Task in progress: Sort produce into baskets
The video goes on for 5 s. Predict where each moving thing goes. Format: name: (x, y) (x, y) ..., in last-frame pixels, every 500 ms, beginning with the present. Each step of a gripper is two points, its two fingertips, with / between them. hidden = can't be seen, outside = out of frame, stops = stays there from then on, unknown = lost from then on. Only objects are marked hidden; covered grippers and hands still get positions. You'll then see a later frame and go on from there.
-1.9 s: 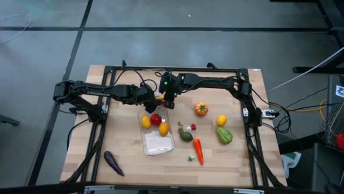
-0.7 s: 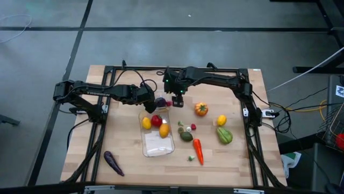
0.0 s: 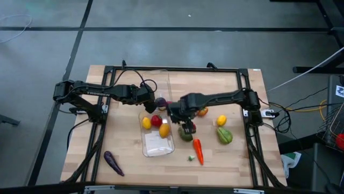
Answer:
small red radish: (193, 127) hidden hidden hidden hidden hidden hidden (166, 101) (165, 100) (164, 101) hidden
robot's right gripper: (185, 126)/(184, 117) (192, 127)/(191, 119) (196, 129)/(195, 122) (194, 130)/(193, 122) (194, 130)/(193, 123) (192, 129)/(191, 124) (189, 125)/(188, 120) (172, 109)/(171, 104) (167, 103)/(166, 97) stops

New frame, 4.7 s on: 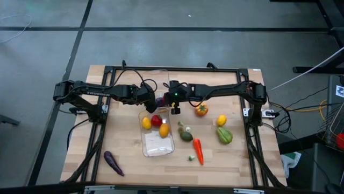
robot's right gripper: (166, 101)/(165, 96) (165, 101)/(165, 93) (164, 102)/(164, 90) (164, 100)/(165, 88) (179, 117)/(178, 104) (185, 132)/(189, 120) (186, 138)/(189, 126) (186, 138)/(189, 127) (186, 139)/(189, 128) (187, 140)/(190, 129) (189, 137)/(190, 130)

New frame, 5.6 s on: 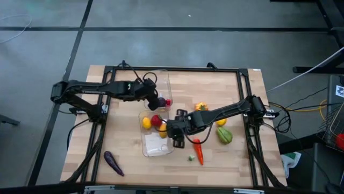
robot's left gripper: (153, 90)/(157, 95) (150, 81)/(154, 86) (143, 80)/(147, 86) (137, 102)/(139, 108) (122, 129)/(122, 135) (113, 150)/(111, 157) (114, 158)/(112, 165) stops
robot's right gripper: (173, 134)/(174, 126) (154, 139)/(153, 131) (152, 137)/(152, 129) (152, 139)/(152, 127) (152, 139)/(152, 125) (152, 136)/(152, 122) stops

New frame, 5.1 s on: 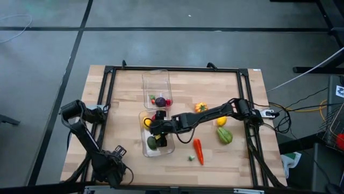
long purple eggplant: hidden hidden hidden hidden hidden (131, 128) (137, 101) (149, 83) (155, 85) (156, 88) (156, 88)
robot's left gripper: (116, 160)/(111, 166) (117, 160)/(114, 165) (123, 156)/(120, 161) (120, 153)/(118, 158) (113, 141)/(110, 147) (123, 128)/(123, 134) (134, 96)/(136, 101) (148, 80)/(152, 83) (156, 85)/(159, 87) stops
robot's right gripper: (152, 136)/(152, 122) (163, 131)/(163, 117) (179, 125)/(178, 111) (192, 118)/(195, 104) stops

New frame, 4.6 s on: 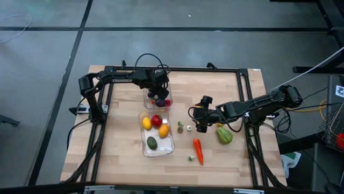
orange carrot: (198, 150) (198, 150) (198, 150) (198, 150) (198, 150) (198, 150) (199, 151) (198, 151) (187, 135) (170, 109) (162, 93)
robot's left gripper: (156, 88)/(159, 90) (156, 86)/(159, 89) (155, 85)/(160, 90) (155, 85)/(160, 90) (155, 85)/(160, 90) (155, 85)/(160, 90) (155, 85)/(160, 90) (155, 85)/(160, 90) (155, 79)/(160, 85) (143, 75)/(148, 82) (135, 71)/(140, 78)
robot's right gripper: (193, 119)/(196, 105) (193, 119)/(196, 106) (193, 119)/(196, 106) (195, 138)/(197, 125) (195, 141)/(202, 131) (194, 147)/(201, 137) (195, 149)/(200, 140) (193, 148)/(196, 142) (182, 136)/(184, 130) (164, 104)/(166, 97) (157, 83)/(160, 77)

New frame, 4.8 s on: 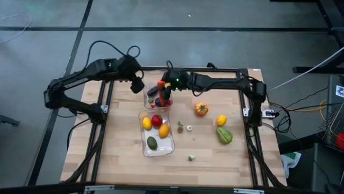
robot's left gripper: (136, 72)/(142, 79) (135, 71)/(141, 78) (135, 72)/(141, 78) (135, 72)/(141, 78) (139, 80)/(144, 87) (155, 92)/(158, 99) (159, 100)/(161, 108) (160, 104)/(161, 112) stops
robot's right gripper: (157, 88)/(160, 82) (158, 81)/(161, 76) (158, 86)/(162, 79) (159, 87)/(164, 76) (184, 99)/(184, 87) (191, 120)/(188, 108) (190, 130)/(186, 120) (190, 130)/(188, 124) stops

